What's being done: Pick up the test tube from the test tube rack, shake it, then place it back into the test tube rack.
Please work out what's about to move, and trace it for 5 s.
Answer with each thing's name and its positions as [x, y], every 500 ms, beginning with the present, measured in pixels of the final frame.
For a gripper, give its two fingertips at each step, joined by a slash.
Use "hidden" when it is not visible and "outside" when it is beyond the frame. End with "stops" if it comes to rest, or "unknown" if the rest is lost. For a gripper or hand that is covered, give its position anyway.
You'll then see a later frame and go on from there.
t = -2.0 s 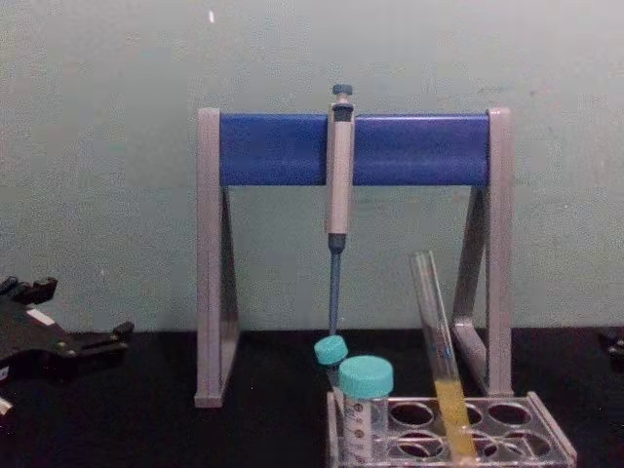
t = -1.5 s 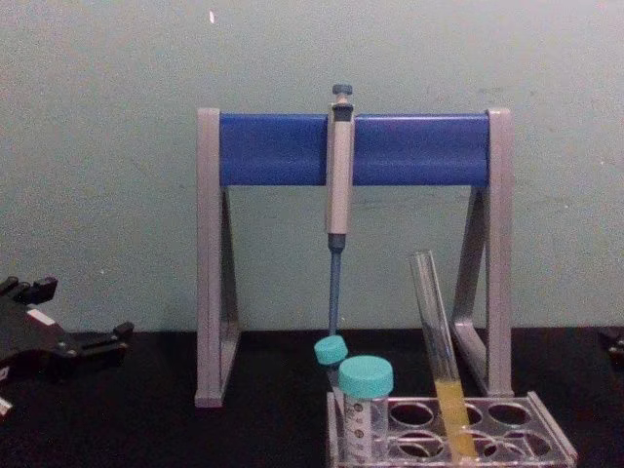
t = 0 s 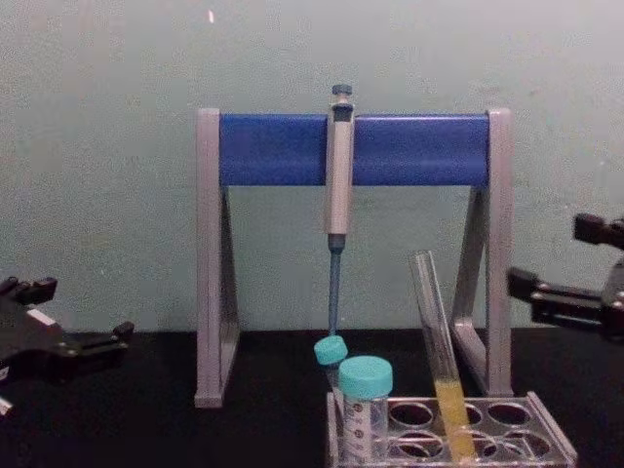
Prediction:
glass test tube with yellow liquid: [444, 363] [444, 363] [444, 363] [444, 363] [444, 363] [444, 363] [445, 362] [453, 339] [466, 286] [479, 241] [485, 233]
robot's right gripper: [514, 277]/[578, 222] [443, 293]/[503, 248] [401, 320]/[459, 282] [395, 334]/[452, 298] [396, 332]/[453, 297] [402, 327]/[444, 301] [419, 318]/[434, 309] [421, 316]/[435, 308] [435, 263]/[449, 257] [472, 182]/[486, 178] [472, 183]/[488, 178]

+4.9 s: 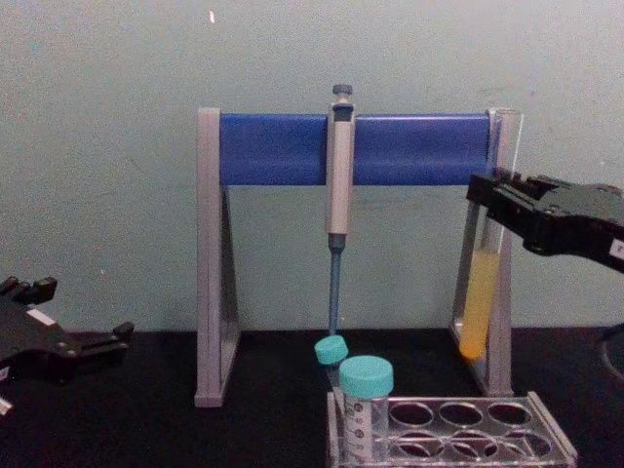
glass test tube with yellow liquid: [488, 233] [467, 258] [530, 269] [515, 247] [475, 218] [548, 256] [514, 245] [480, 234] [506, 234] [546, 233] [494, 210]
robot's right gripper: [477, 183]/[492, 178] [439, 204]/[452, 198] [511, 225]/[523, 214] [492, 180]/[508, 171] [464, 156]/[476, 155] [522, 197]/[533, 190] [507, 181]/[523, 170] [439, 167]/[454, 159] [496, 192]/[508, 183] [527, 187]/[543, 176] [469, 147]/[484, 144]

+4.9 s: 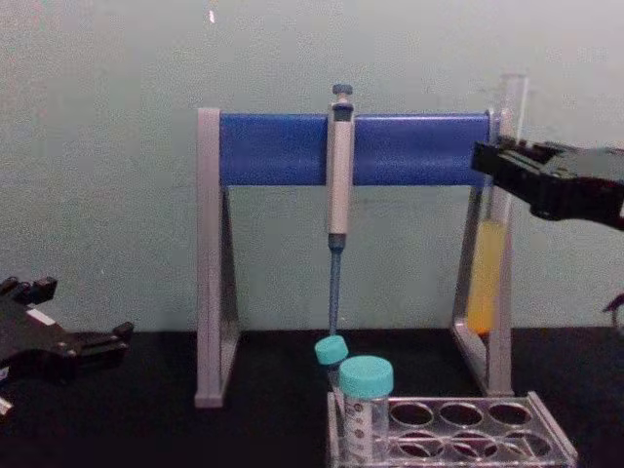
glass test tube with yellow liquid: [494, 206] [494, 228] [486, 249] [473, 275] [459, 306] [453, 326] [449, 343] [447, 353] [446, 360] stops
robot's right gripper: [481, 151]/[497, 146] [463, 170]/[475, 166] [468, 191]/[481, 185] [450, 226]/[463, 219] [437, 254]/[450, 246] [432, 274]/[444, 266] [425, 292]/[437, 284] [422, 306]/[434, 298] [419, 317]/[431, 307] stops

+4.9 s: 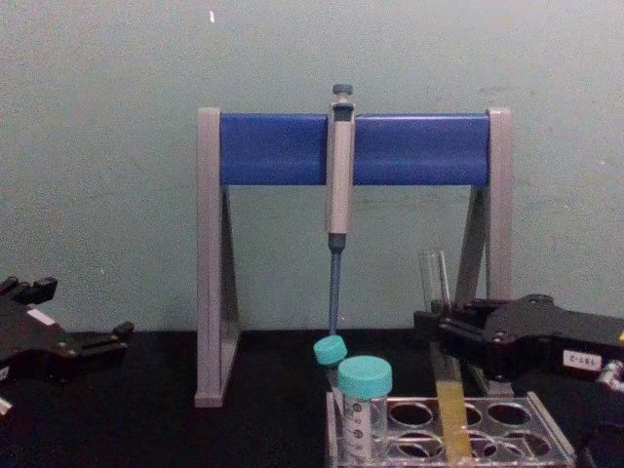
robot's right gripper: [421, 320]/[433, 311] [414, 322]/[434, 307] [401, 333]/[446, 299] [403, 312]/[454, 276] [498, 184]/[569, 165] [559, 337]/outside [560, 346]/outside stops

